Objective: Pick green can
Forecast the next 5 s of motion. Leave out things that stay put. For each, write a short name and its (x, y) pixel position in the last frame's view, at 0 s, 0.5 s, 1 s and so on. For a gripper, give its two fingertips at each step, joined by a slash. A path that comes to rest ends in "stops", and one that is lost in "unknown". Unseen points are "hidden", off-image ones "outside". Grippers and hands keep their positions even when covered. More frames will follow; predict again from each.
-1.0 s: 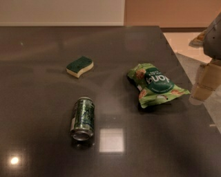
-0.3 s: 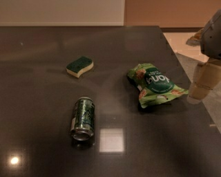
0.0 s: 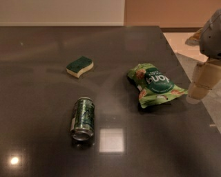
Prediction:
robot gripper: (186, 43)/(191, 102) (153, 41)/(167, 98) (124, 41)/(146, 96) (102, 48)/(134, 97) (84, 58)/(125, 99) (73, 71)/(121, 104) (66, 84)/(119, 107) (62, 96)/(116, 110) (64, 110)/(110, 116) (70, 114)/(101, 118) (73, 111)/(99, 115)

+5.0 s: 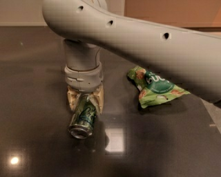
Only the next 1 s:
green soda can: (84, 115) (79, 101) (75, 86)
robot gripper: (73, 111)/(99, 115) (68, 99)/(96, 102) (62, 85)/(91, 91)

